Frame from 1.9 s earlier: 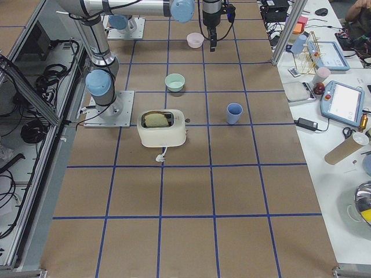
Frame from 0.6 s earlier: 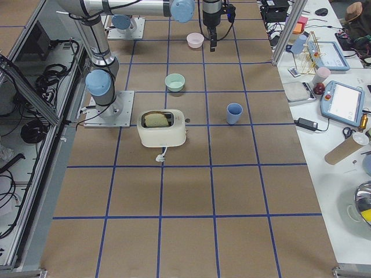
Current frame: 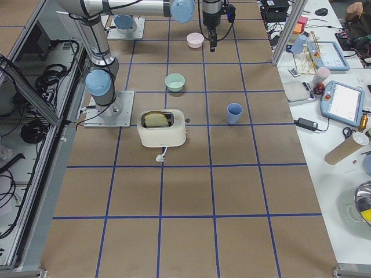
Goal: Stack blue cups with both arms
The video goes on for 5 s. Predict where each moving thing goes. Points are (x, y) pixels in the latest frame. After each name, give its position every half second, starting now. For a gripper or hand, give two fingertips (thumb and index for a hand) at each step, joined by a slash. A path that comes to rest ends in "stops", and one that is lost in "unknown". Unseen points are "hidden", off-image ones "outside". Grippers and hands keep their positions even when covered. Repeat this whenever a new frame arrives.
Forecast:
left gripper: (213, 52)/(212, 47) (213, 52)/(212, 47) (213, 52)/(212, 47) (213, 52)/(212, 47) (213, 52)/(212, 47) (213, 52)/(212, 47) (214, 53)/(213, 48) (216, 53)/(215, 49) (219, 60)/(219, 55) (230, 85)/(230, 79) (237, 105)/(236, 99)
human hand: (358, 9)/(361, 5) (357, 10)/(359, 6) (355, 11)/(358, 6) (352, 13)/(353, 9) (347, 16)/(345, 13) (341, 18)/(337, 17) (340, 19)/(334, 19) (340, 19)/(334, 19) (341, 19)/(336, 18) (345, 18)/(341, 17) (352, 13)/(351, 10)

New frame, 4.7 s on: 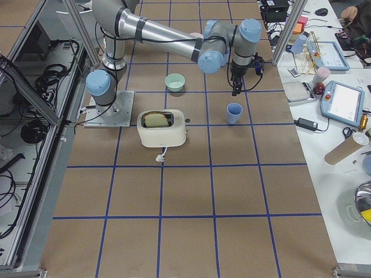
blue cup: (234, 114) (234, 114) (234, 114) (234, 114) (233, 114) (235, 98) (235, 79) (232, 60) (229, 41) (227, 43) (226, 46)
left gripper: (234, 96)/(234, 90) (238, 112)/(238, 105) (239, 119)/(238, 112) (238, 119)/(237, 115) (237, 120)/(237, 117) (239, 103)/(238, 100) (237, 83)/(237, 81) (233, 63)/(233, 60) (229, 43)/(229, 40) (227, 43)/(227, 41) (227, 45)/(227, 42)
human hand: (347, 17)/(343, 16) (356, 9)/(357, 6) (359, 6)/(361, 2) (358, 5)/(359, 1) stops

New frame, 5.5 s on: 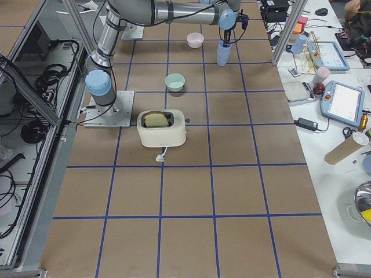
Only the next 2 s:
left gripper: (226, 47)/(226, 43) (234, 52)/(234, 48) (231, 52)/(231, 48) (221, 49)/(221, 44) (215, 47)/(215, 42)

